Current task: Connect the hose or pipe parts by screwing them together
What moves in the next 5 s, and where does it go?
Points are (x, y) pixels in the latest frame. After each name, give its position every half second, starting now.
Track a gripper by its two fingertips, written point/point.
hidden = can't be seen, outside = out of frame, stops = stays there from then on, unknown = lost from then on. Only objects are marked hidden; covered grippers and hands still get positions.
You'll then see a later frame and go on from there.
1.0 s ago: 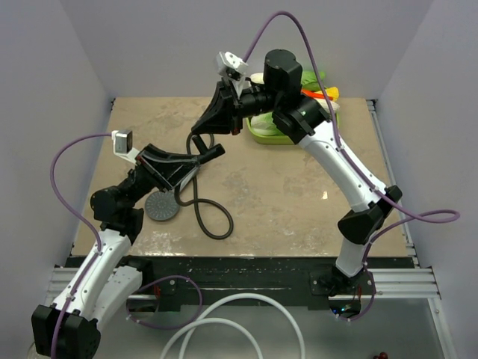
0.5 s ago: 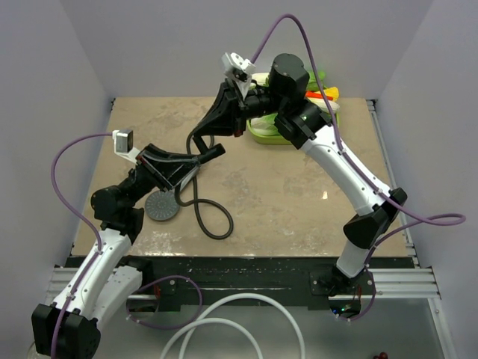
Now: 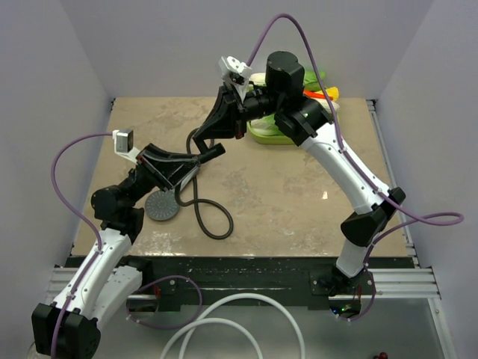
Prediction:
black T-shaped pipe fitting: (207, 152) (206, 151) (205, 149) (204, 146) (204, 145) (204, 145) (203, 143) (203, 141) (201, 139) (198, 136) (194, 135)
robot's left gripper: (199, 157)/(199, 160) (200, 156)/(199, 159) (196, 152)/(194, 156) (194, 149)/(193, 153) (194, 149)/(193, 153) (194, 148)/(193, 152) (195, 149)/(194, 152) (194, 147)/(192, 150) (190, 141)/(190, 144) stops
robot's right gripper: (195, 137)/(195, 137) (197, 141)/(197, 141) (199, 154)/(199, 154) (202, 141)/(202, 141) (198, 140)/(198, 140) (202, 144)/(202, 144) (199, 137)/(199, 137) (203, 157)/(203, 157) (203, 162)/(203, 162) (187, 149)/(187, 149) (176, 134)/(176, 134)

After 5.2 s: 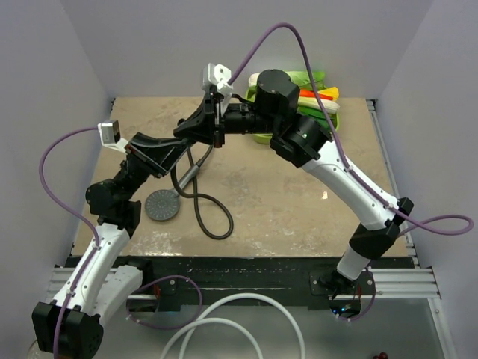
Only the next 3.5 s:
black T-shaped pipe fitting: (193, 134) (200, 151) (207, 152) (210, 149) (230, 168) (241, 177) (245, 184) (245, 184)
dark flexible shower hose: (202, 185) (202, 186) (203, 187) (204, 187) (210, 188) (214, 189) stops
robot's left gripper: (190, 140)/(190, 142) (193, 156)/(192, 161) (199, 158)/(198, 162) (202, 156)/(201, 159) (219, 169)/(222, 173) (234, 174)/(236, 178) (226, 176)/(237, 194) (171, 122)/(190, 132)
robot's right gripper: (175, 130)/(175, 130) (185, 118)/(185, 118) (216, 105)/(217, 103) (223, 116)/(227, 101) (247, 143)/(257, 131) (262, 160)/(274, 152) (265, 163)/(280, 155) (258, 160)/(283, 151)

